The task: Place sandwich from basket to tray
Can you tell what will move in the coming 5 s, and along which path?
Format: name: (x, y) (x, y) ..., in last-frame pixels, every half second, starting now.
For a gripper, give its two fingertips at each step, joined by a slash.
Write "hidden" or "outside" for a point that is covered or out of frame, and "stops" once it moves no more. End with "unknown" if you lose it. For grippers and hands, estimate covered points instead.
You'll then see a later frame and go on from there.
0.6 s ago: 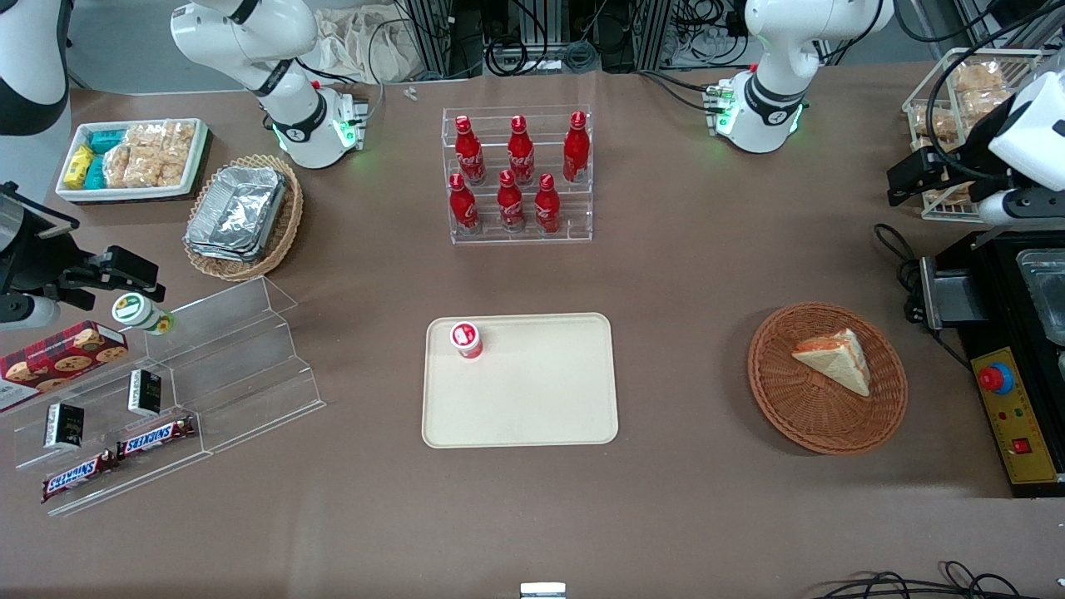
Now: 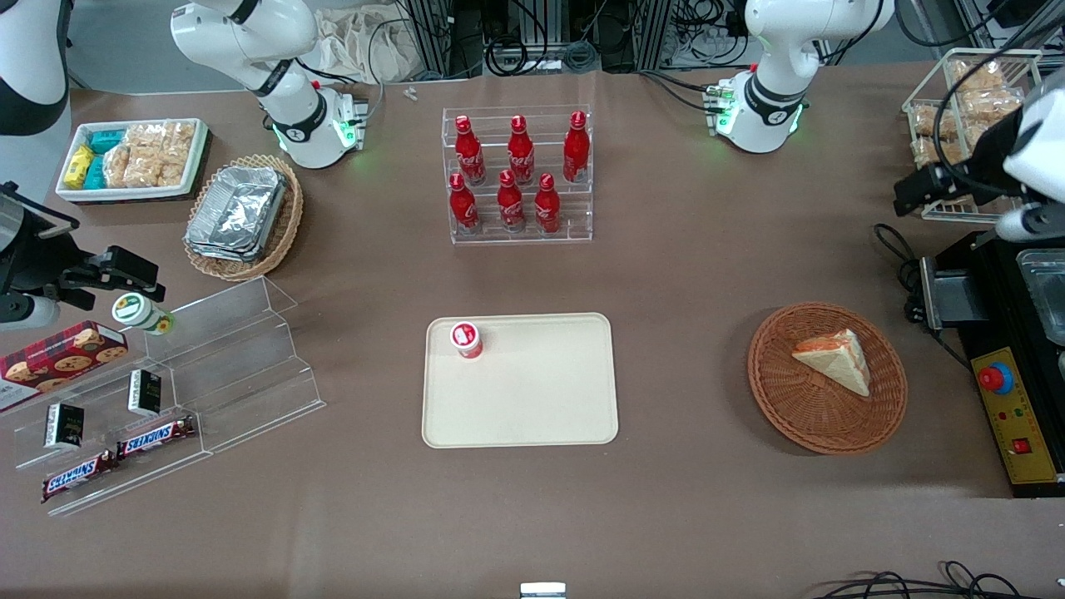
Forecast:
triangular sandwich: (837, 358) (837, 358) (837, 358) (838, 358) (852, 359) (770, 362) (678, 364) (594, 366) (594, 370) stops
right gripper: (897, 188)/(899, 211) (880, 241)/(877, 264) (862, 294)/(856, 317) (846, 344)/(836, 368) (862, 343)/(852, 365) (775, 349)/(773, 365) (677, 355)/(684, 367) (588, 361)/(602, 368) (588, 355)/(604, 371) (589, 349)/(605, 375) (655, 300)/(665, 325)

